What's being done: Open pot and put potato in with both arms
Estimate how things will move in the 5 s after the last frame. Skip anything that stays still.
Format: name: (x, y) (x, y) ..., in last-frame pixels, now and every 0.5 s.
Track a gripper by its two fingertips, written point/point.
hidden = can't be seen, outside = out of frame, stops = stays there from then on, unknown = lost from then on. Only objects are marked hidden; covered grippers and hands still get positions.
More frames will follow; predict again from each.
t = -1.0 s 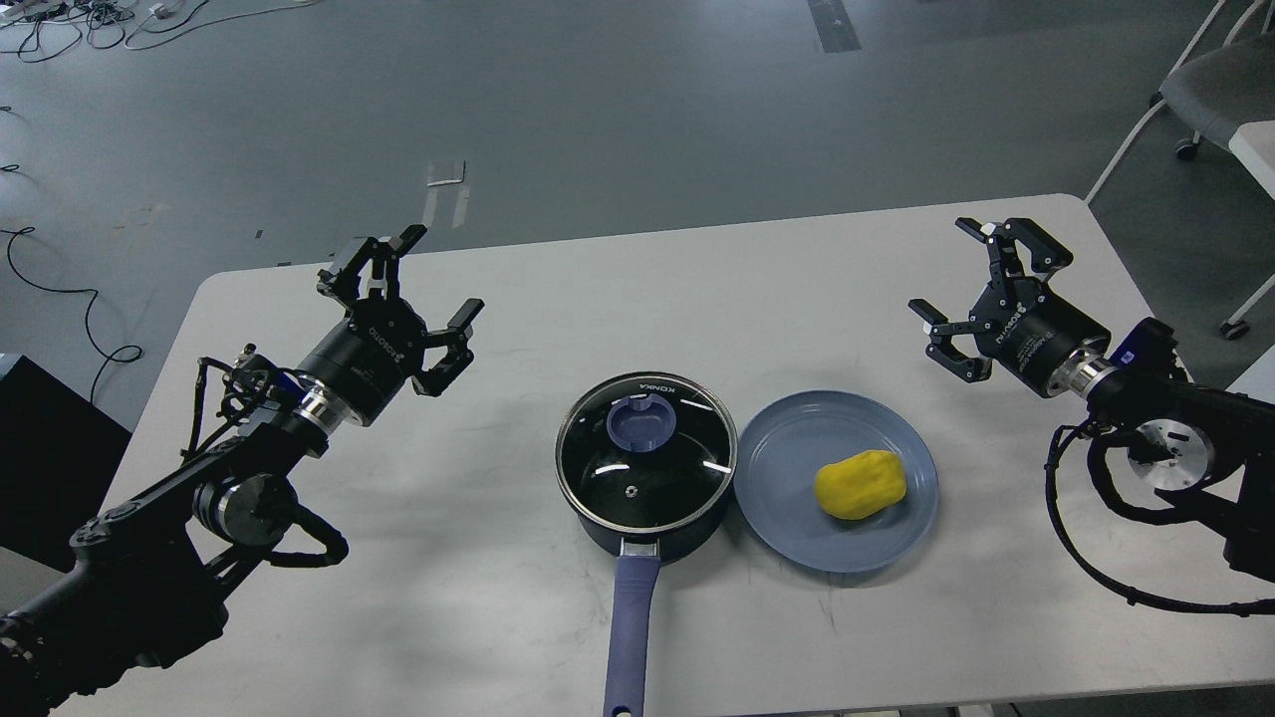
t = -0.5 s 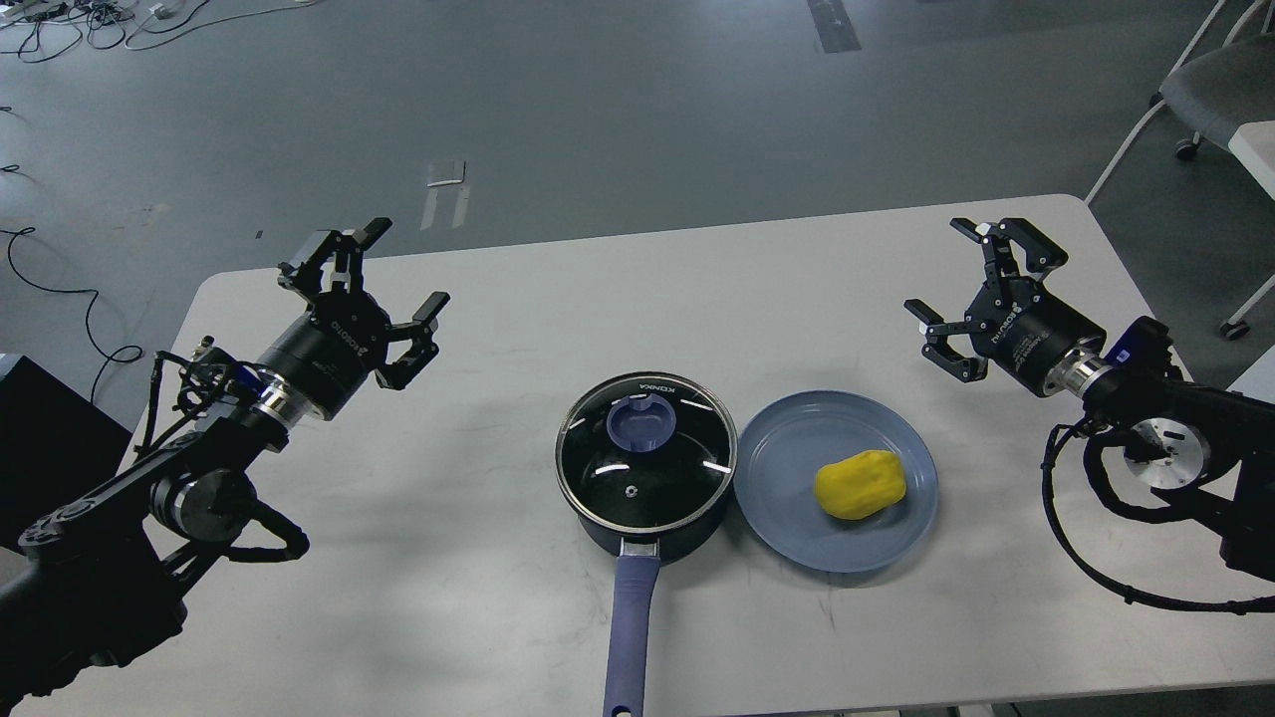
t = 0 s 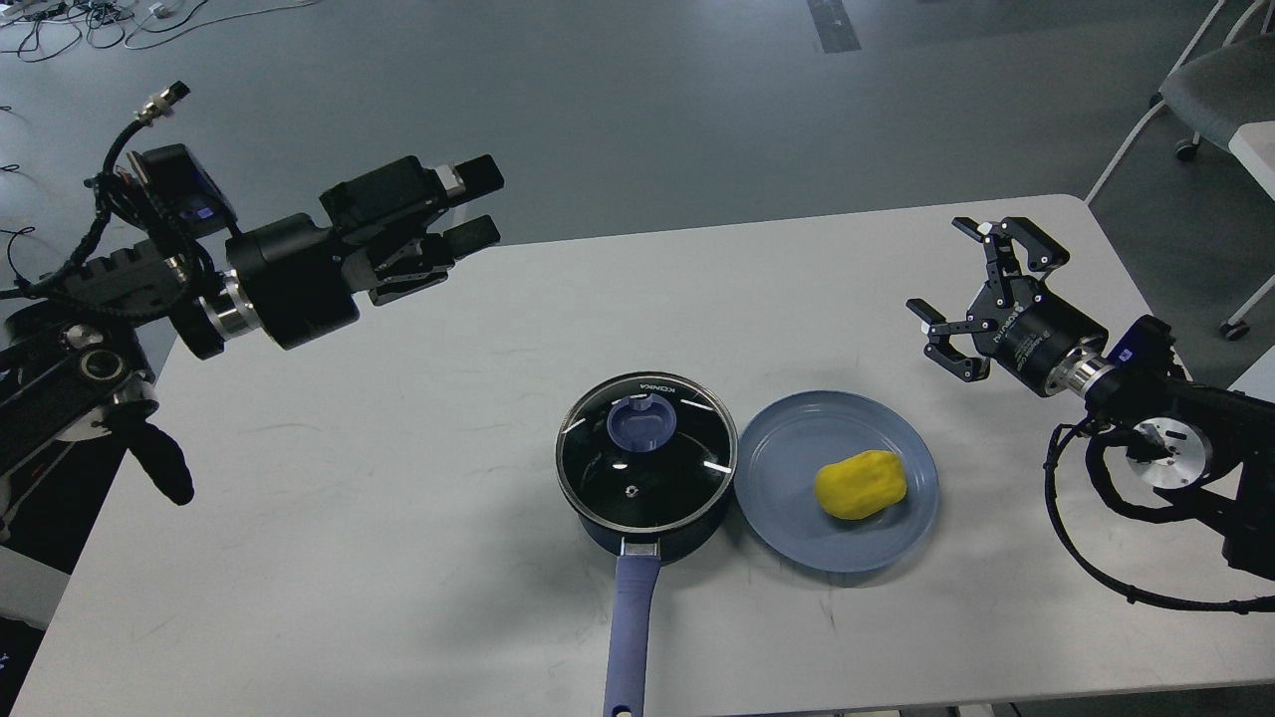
glass lid with blue knob: (645, 450) (645, 450) (645, 450) (645, 450) (646, 450) (553, 447) (431, 445) (373, 475) (365, 504) stops
robot's left gripper: (480, 146)/(488, 208) (648, 397)/(603, 334) (663, 445)/(621, 378) (675, 458)/(637, 398) (672, 444)/(652, 411) (638, 394)/(619, 364) (433, 387)/(410, 365) (394, 456)/(368, 438) (390, 490)/(344, 461) (389, 450)/(333, 425) (328, 176)/(317, 227)
robot's right gripper: (963, 219)/(917, 293) (962, 223)/(917, 298) (966, 225)/(922, 299) (967, 221)/(922, 296) (966, 224)/(922, 298) (967, 222)/(922, 297) (967, 223)/(922, 297) (965, 225)/(921, 299) (966, 229)/(922, 303) (970, 217)/(925, 292) (839, 215)/(883, 244)

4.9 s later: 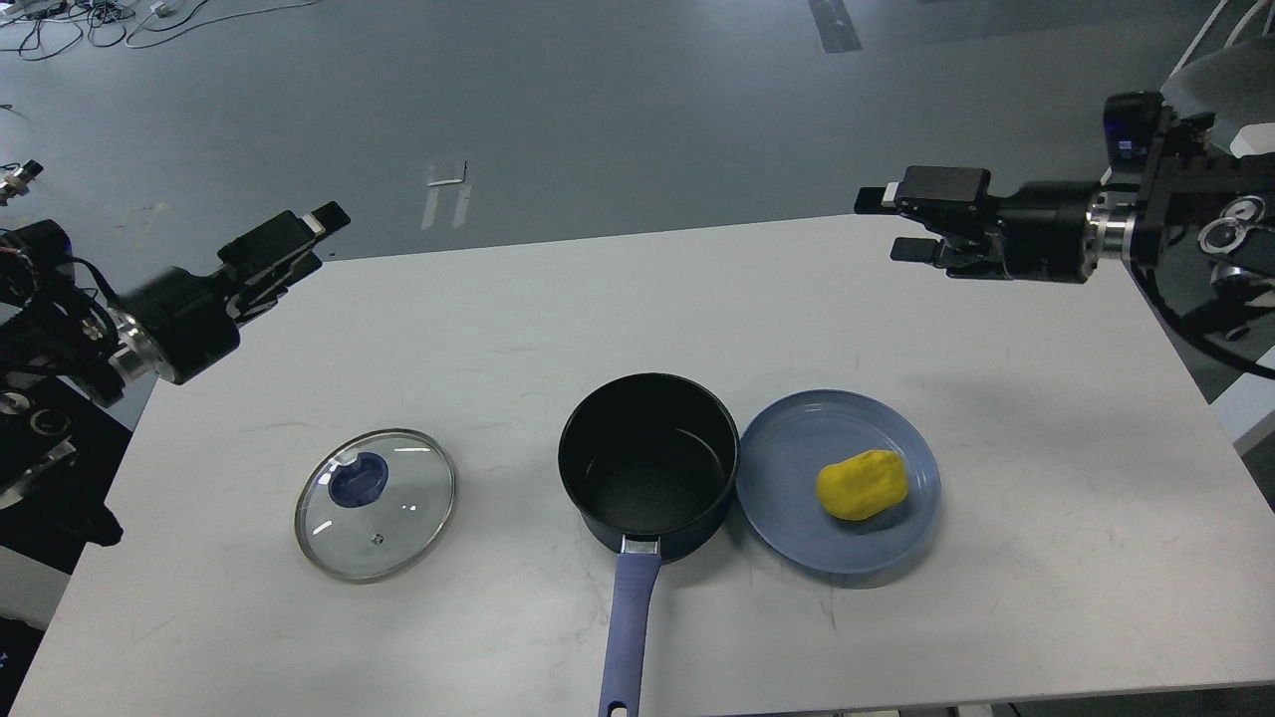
yellow potato: (861, 484) (861, 484) (861, 484) (861, 484) (861, 484) (864, 478) (785, 403) (675, 441) (659, 462) (655, 494) (665, 474)
robot's left gripper: (342, 206)/(318, 246) (216, 30)/(279, 119) (223, 25)/(289, 115) (235, 26)/(302, 117) (234, 26)/(301, 117) (232, 26)/(300, 117) (229, 12)/(300, 104) (234, 10)/(305, 102) (233, 10)/(305, 102) (233, 9)/(304, 102) (261, 23)/(333, 114)
robot's right gripper: (870, 191)/(899, 243) (834, 413)/(871, 352) (888, 511)/(896, 430) (871, 509)/(876, 430) (857, 523)/(858, 444) (852, 499)/(852, 482) (767, 402)/(770, 388) (633, 449)/(639, 436) (628, 474)/(655, 425) (611, 448)/(649, 388) (682, 114)/(722, 166)

